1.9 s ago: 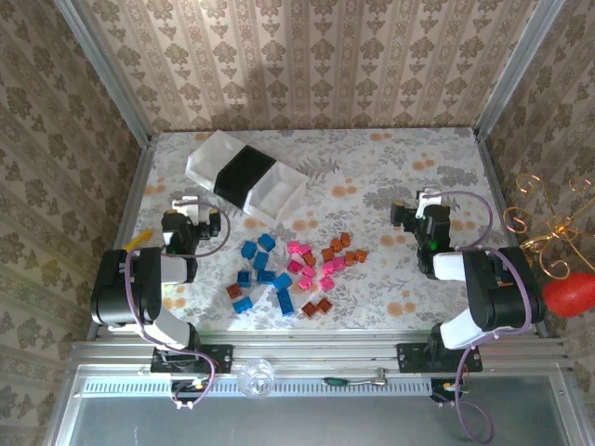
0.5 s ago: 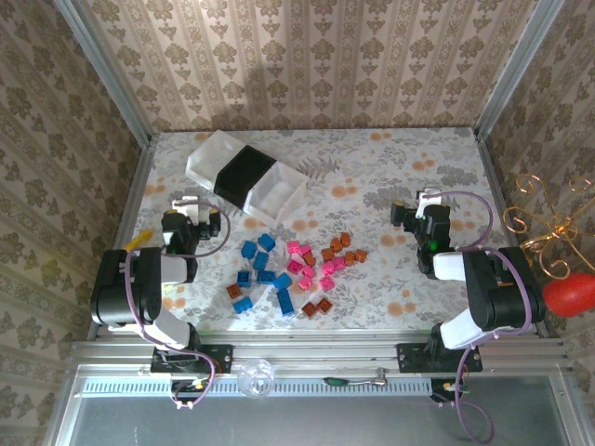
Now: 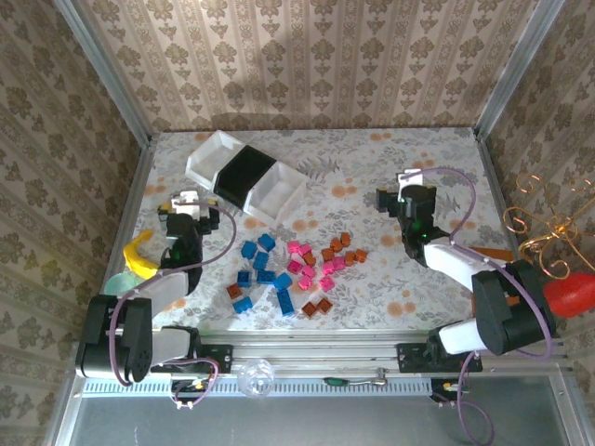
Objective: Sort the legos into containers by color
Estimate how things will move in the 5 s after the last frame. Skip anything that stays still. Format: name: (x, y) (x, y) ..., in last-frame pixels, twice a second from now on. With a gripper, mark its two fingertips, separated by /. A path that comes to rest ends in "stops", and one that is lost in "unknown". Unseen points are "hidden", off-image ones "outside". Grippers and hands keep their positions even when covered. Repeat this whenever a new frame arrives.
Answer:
white and black three-bin tray: (246, 178) (246, 178) (246, 178) (261, 178) (275, 178) (292, 184) (303, 197) stops
robot's left gripper: (172, 203)/(207, 201) (147, 214)/(169, 190) (173, 213)/(189, 191) (191, 215)/(210, 195) (203, 213)/(226, 197) (223, 206)/(250, 198) (227, 210)/(254, 203) (234, 212)/(262, 208) (232, 224)/(262, 222) (226, 233)/(257, 230) (225, 236)/(256, 233)
robot's right gripper: (386, 189)/(420, 188) (349, 166)/(376, 179) (289, 193)/(312, 207) (289, 194)/(302, 204) (309, 183)/(314, 187) (358, 175)/(361, 176) (357, 180)/(359, 181) (357, 183)/(372, 188) (311, 227)/(330, 223) (279, 237)/(300, 230) (284, 247)/(302, 241)

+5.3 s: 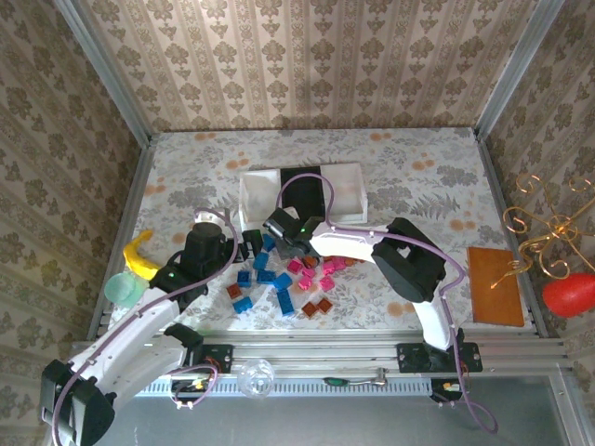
blue lego brick: (244, 278) (244, 278) (244, 278) (244, 278) (244, 278) hidden hidden hidden (257, 193) hidden (271, 189)
robot's left gripper: (224, 236)/(256, 233) (224, 236)/(256, 233) (223, 242)/(254, 239) (222, 254)/(250, 249) (228, 266)/(253, 264) (233, 273)/(253, 273) (240, 271)/(250, 271) (235, 216)/(244, 214) (244, 187)/(253, 185) (245, 186)/(267, 180) (246, 209)/(274, 205)
robot's right gripper: (286, 247)/(300, 242) (290, 238)/(300, 235) (336, 187)/(346, 187) (330, 184)/(351, 186) (326, 197)/(347, 198) (329, 203)/(350, 204) (331, 202)/(353, 203) (336, 208)/(358, 210) (344, 222)/(365, 224) (319, 268)/(340, 262) (322, 319)/(339, 304)

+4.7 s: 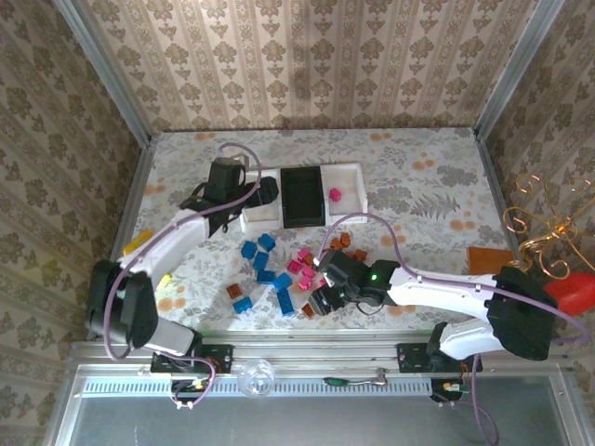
robot's left gripper: (245, 192)/(272, 186) (240, 221)/(268, 218) (234, 229)/(264, 226) (228, 235)/(257, 231) (224, 257)/(253, 251) (222, 271)/(249, 266) (221, 276)/(246, 271) (230, 305)/(255, 305) (233, 304)/(255, 306) (238, 301)/(253, 304) (250, 284)/(265, 286)
robot's right gripper: (316, 301)/(335, 289) (321, 314)/(336, 299) (323, 306)/(330, 299) (304, 212)/(313, 209) (292, 188)/(311, 186) (287, 214)/(308, 209) (264, 253)/(283, 243) (274, 250)/(294, 241) (282, 244)/(303, 236) (287, 245)/(308, 237) (296, 240)/(318, 234)

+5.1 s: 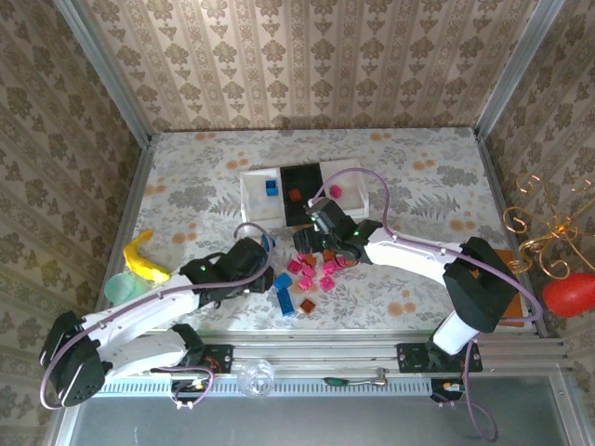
orange lego brick: hidden (239, 285) (239, 285) (239, 285) (239, 285) hidden hidden hidden (308, 205) stops
robot's left gripper: (251, 273)/(267, 275) (255, 211)/(270, 211) (256, 195)/(276, 193) (245, 225)/(269, 223) (229, 282)/(253, 279) (231, 285)/(245, 283) (248, 264)/(258, 264) (295, 189)/(304, 189) (290, 178)/(313, 177) (266, 202)/(295, 201) (252, 230)/(281, 230)
robot's right gripper: (300, 239)/(321, 233) (308, 238)/(330, 233) (315, 237)/(338, 232) (319, 237)/(341, 233) (318, 241)/(340, 237) (318, 241)/(340, 237) (318, 240)/(340, 236) (322, 241)/(345, 239) (330, 246)/(353, 244) (345, 241)/(366, 243) (340, 233)/(353, 236)

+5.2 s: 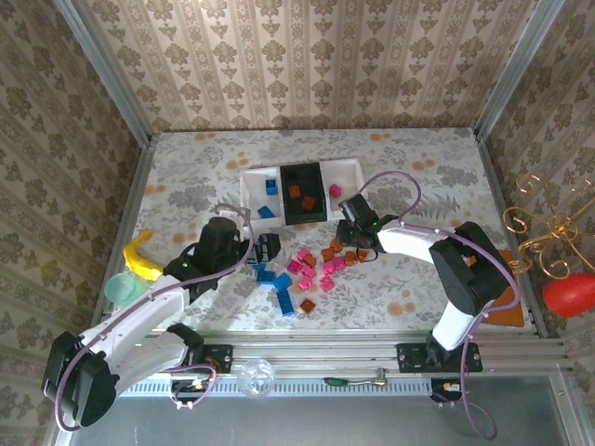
orange lego brick: (345, 239) (329, 224) (312, 209) (299, 197) hidden (299, 193) stops
blue lego brick: hidden hidden hidden (248, 249) hidden hidden hidden hidden hidden (255, 190) (255, 190)
robot's left gripper: (247, 239)/(276, 238) (240, 248)/(270, 248) (224, 254)/(255, 251) (226, 261)/(253, 257) (237, 246)/(259, 245) (240, 247)/(257, 247) (244, 240)/(253, 240) (251, 192)/(260, 191) (249, 184)/(272, 181) (254, 206)/(284, 206) (239, 245)/(268, 243)
robot's right gripper: (343, 233)/(351, 235) (341, 216)/(348, 216) (298, 185)/(304, 184) (290, 183)/(310, 182) (300, 201)/(321, 199) (304, 203)/(325, 202) (307, 207)/(328, 206) (317, 220)/(339, 219) (327, 235)/(349, 235) (325, 241)/(343, 238) (329, 244)/(341, 242)

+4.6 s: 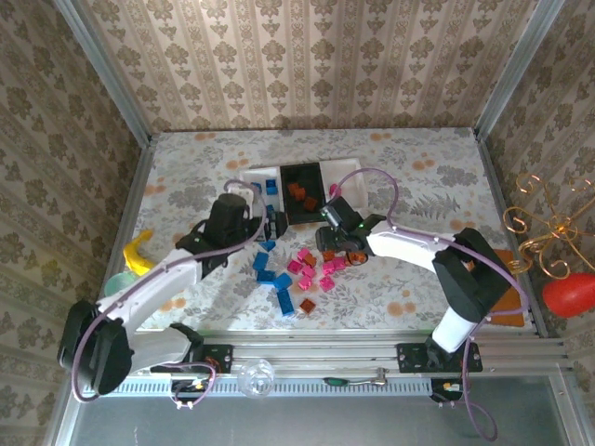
orange lego brick: hidden hidden hidden hidden (304, 198) (297, 208) stops
robot's left gripper: (252, 216)/(282, 216) (238, 250)/(267, 247) (238, 253)/(268, 250) (237, 254)/(266, 251) (234, 262)/(263, 259) (254, 243)/(281, 246) (254, 239)/(277, 244) (262, 237)/(276, 240) (252, 204)/(267, 205) (251, 186)/(270, 186) (249, 185)/(280, 182)
robot's right gripper: (324, 240)/(341, 237) (330, 244)/(340, 242) (333, 236)/(340, 235) (299, 186)/(306, 185) (289, 178)/(308, 176) (300, 193)/(322, 190) (307, 192)/(329, 189) (309, 194)/(331, 192) (312, 201)/(334, 200) (324, 215)/(346, 213) (338, 239)/(360, 238)

